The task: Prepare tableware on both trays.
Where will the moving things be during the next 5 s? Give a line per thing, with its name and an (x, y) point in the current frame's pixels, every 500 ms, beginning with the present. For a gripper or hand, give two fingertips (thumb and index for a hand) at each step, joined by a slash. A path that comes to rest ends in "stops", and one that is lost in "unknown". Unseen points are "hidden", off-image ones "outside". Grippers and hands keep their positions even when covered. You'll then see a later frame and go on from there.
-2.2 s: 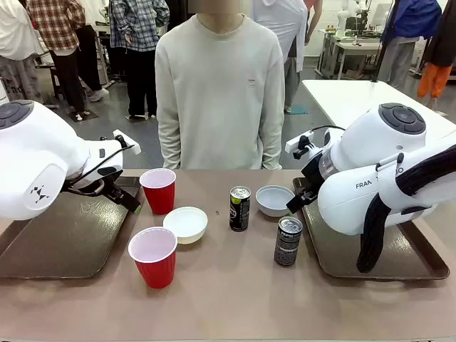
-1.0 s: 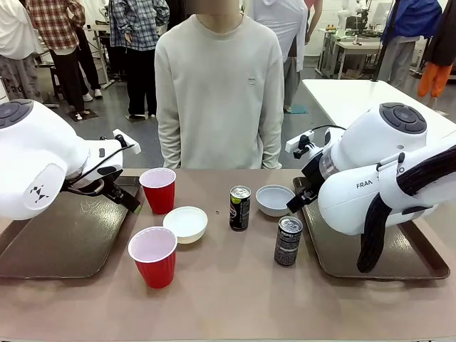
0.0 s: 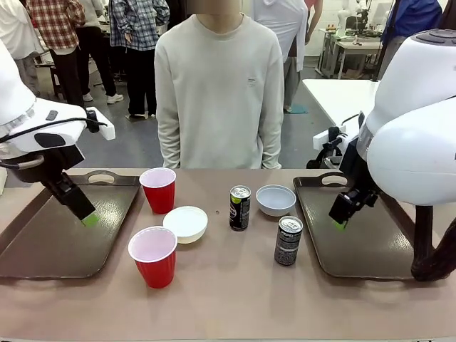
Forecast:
black and green soda can: (239, 208) (239, 208) (239, 208) (239, 208) (239, 208) (239, 208) (239, 208) (239, 208) (236, 193) (230, 169) (220, 112)
hand on the right: outside outside outside outside outside outside (239, 150)/(239, 159) (229, 177)/(246, 182) (224, 180)/(242, 191) (228, 156)/(228, 180) (231, 102)/(206, 113)
robot's left gripper: (91, 222)/(69, 198) (81, 186)/(65, 179) outside outside outside outside outside (19, 164)/(4, 177) (100, 175)/(69, 174) (146, 178)/(115, 171) (138, 181)/(106, 175)
robot's right gripper: (366, 204)/(338, 224) (369, 194)/(347, 198) (439, 205)/(446, 188) (425, 211)/(430, 192) (430, 215)/(435, 196) stops

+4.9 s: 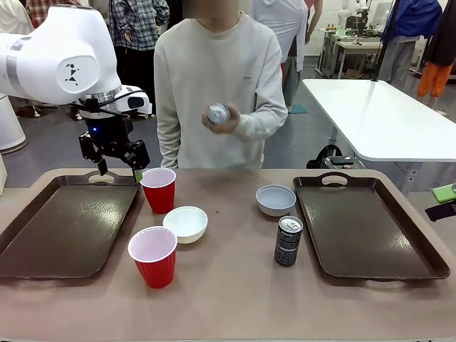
black and green soda can: (219, 115) (227, 99) (289, 142) (349, 189) stops
red plastic cup: (158, 190) (158, 190) (158, 190) (158, 190) (158, 190) (158, 190) (158, 190) (158, 190) (159, 190) (161, 190) (179, 149)
hand on the left: outside outside outside outside outside outside outside (162, 157)/(149, 164) (161, 158)/(141, 164) (176, 185)/(146, 196) (183, 135)/(173, 167)
hand on the right: (229, 105)/(204, 117) (237, 93)/(215, 97) (291, 140)/(291, 139) (341, 184)/(363, 181) (333, 168)/(358, 167) outside outside outside outside outside outside
robot's left gripper: (139, 181)/(106, 174) (156, 202)/(124, 198) (185, 210)/(153, 209) (187, 221)/(157, 218) (185, 222)/(164, 220) (178, 223)/(168, 222) (169, 221)/(165, 220) (142, 188)/(140, 188) (138, 199)/(136, 199) (138, 198)/(135, 197) (143, 197)/(130, 197)

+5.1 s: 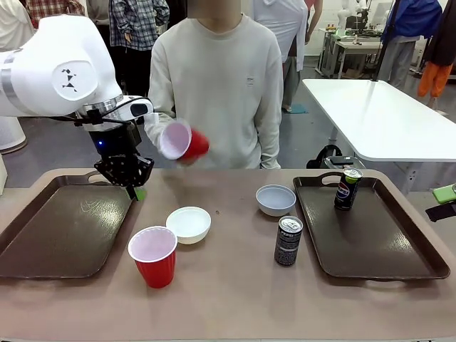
red plastic cup: (183, 140) (214, 68) (219, 70) (216, 72) (156, 128) (95, 185) (84, 195) stops
white bowl: (188, 225) (188, 225) (188, 225) (190, 225) (158, 210) (127, 195) (87, 203) (80, 208) (77, 222) (74, 239) (72, 250)
hand on the left: (184, 125)/(178, 161) (197, 73)/(232, 84) (199, 75)/(236, 86) (199, 81)/(231, 88) (154, 129)/(158, 139) (109, 177)/(84, 191) (85, 164)/(74, 171) outside outside outside outside
robot's left gripper: (150, 197)/(125, 195) (174, 212)/(155, 209) (184, 231)/(162, 225) (184, 234)/(170, 230) (176, 226)/(175, 226) (127, 195)/(126, 195) (60, 209)/(58, 209) (63, 209)/(61, 209) (42, 245)/(40, 245) (45, 257)/(42, 257) (68, 251)/(35, 251)

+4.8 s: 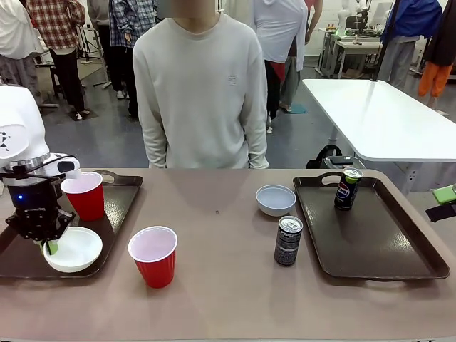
red plastic cup: (154, 256) (154, 256) (154, 256) (154, 256) (154, 256) (152, 256) (145, 250) (160, 180) (198, 80) (212, 56) (274, 155)
hand on the right: outside outside outside outside (232, 149)/(229, 162) (184, 202)/(194, 224) (145, 228)/(164, 266) (168, 168)/(165, 202) (216, 85)/(184, 101) (230, 65)/(194, 68) (269, 150)/(289, 164)
robot's left gripper: (58, 252)/(42, 252) (65, 239)/(34, 240) (53, 200)/(16, 205) (50, 200)/(11, 206) (35, 197)/outside (56, 166)/(32, 192) (58, 133)/(41, 162) (91, 124)/(74, 151) (76, 119)/(62, 148) (76, 123)/(60, 151) (10, 126)/outside
robot's right gripper: (429, 216)/(434, 198) (429, 216)/(434, 198) (429, 216)/(434, 198) (429, 216)/(434, 198) (429, 216)/(434, 198) (414, 212)/(394, 207) (387, 219)/(358, 217) (366, 200)/(335, 197) (357, 197)/(326, 194) (326, 181)/(294, 182) (326, 179)/(294, 180)

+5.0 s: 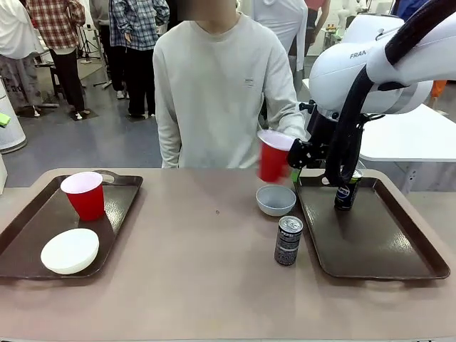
red plastic cup: (274, 155) (326, 193) (331, 201) stops
gray-blue bowl: (276, 200) (276, 200) (276, 200) (276, 200) (276, 200) (276, 200) (276, 200) (276, 200) (273, 199) (286, 199) (311, 198)
hand on the right: (269, 150)/(289, 164) (309, 188)/(338, 188) (310, 181)/(331, 177) (308, 155)/(318, 154) outside outside outside outside outside outside outside
robot's left gripper: (10, 126)/outside (35, 132)/(15, 162) stops
robot's right gripper: (326, 179)/(294, 180) (369, 198)/(334, 211) (362, 200)/(327, 208) (319, 180)/(287, 181) (322, 180)/(290, 182) (306, 178)/(276, 184) (297, 189)/(276, 194) (293, 198)/(285, 200) (291, 201)/(289, 201) (295, 165)/(294, 166) (369, 195)/(368, 195)

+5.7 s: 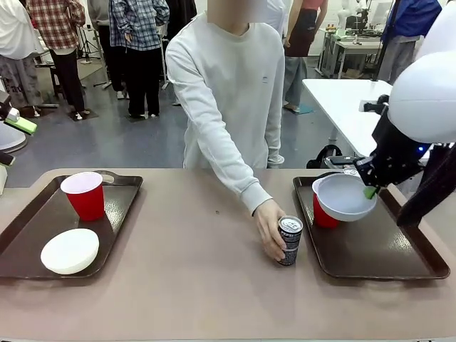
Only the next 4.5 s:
black soda can: (288, 241) (280, 208) (246, 155) (206, 97) (151, 121) (113, 171) (114, 179) stops
gray-blue bowl: (346, 197) (371, 208) (376, 216) (377, 224) (377, 241) (380, 254) stops
hand on the left: (292, 222)/(285, 248) (281, 193)/(280, 218) (242, 144)/(251, 161) (196, 91)/(217, 97) (145, 115)/(149, 121) (123, 162)/(99, 166) (125, 168)/(99, 170) outside outside outside
robot's left gripper: (34, 132)/(14, 162) (34, 132)/(14, 162) (34, 132)/(14, 162) (34, 132)/(14, 162) (34, 132)/(14, 162) (34, 132)/(14, 162) (34, 132)/(14, 162) (34, 132)/(14, 162) (27, 135)/(14, 172) outside
robot's right gripper: (369, 194)/(368, 194) (398, 210)/(397, 210) (399, 209)/(397, 209) (401, 222)/(399, 222) (403, 243)/(394, 243) (416, 239)/(389, 239) (443, 210)/(400, 211) (442, 211)/(402, 212) (421, 214)/(396, 207) (455, 187)/outside

